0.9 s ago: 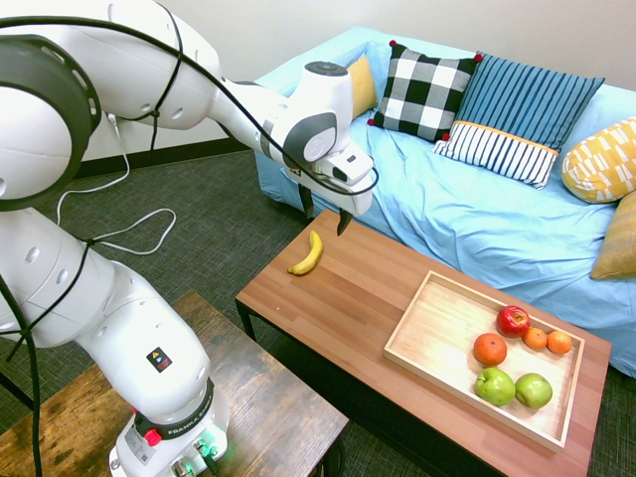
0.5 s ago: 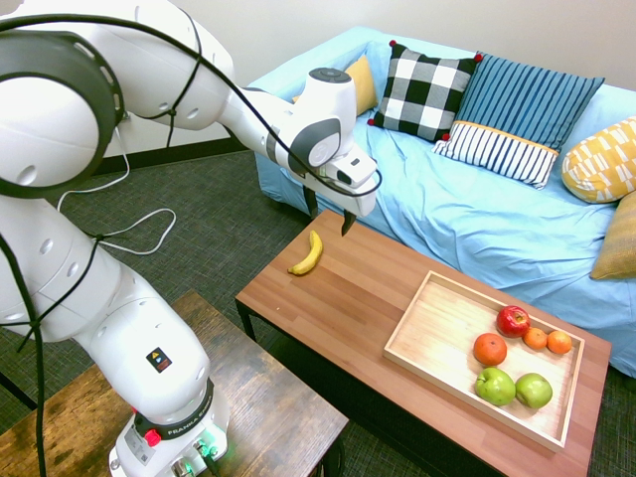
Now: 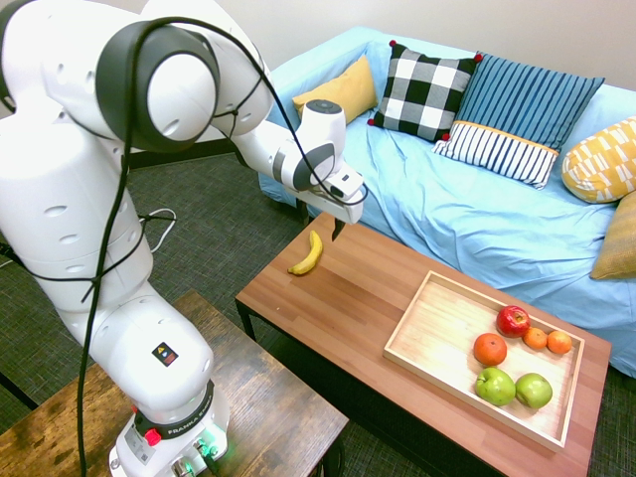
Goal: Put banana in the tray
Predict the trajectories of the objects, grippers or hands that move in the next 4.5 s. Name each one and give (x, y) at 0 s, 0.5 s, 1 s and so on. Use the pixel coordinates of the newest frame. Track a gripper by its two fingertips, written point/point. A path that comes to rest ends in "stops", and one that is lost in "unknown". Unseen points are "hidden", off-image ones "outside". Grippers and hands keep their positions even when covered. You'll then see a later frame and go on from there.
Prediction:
yellow banana: (310, 256) (310, 256) (310, 256) (310, 255) (311, 254) (312, 253) (361, 268) (414, 284) (439, 307) (441, 330)
gripper: (335, 239)/(309, 225) (324, 256)/(300, 244) (325, 259)/(302, 249) (324, 261)/(302, 251) (320, 260)/(304, 252) (319, 260)/(312, 255) (356, 235)/(350, 231) (431, 273)/(425, 268) (457, 323)/(451, 316) (453, 342)/(447, 335)

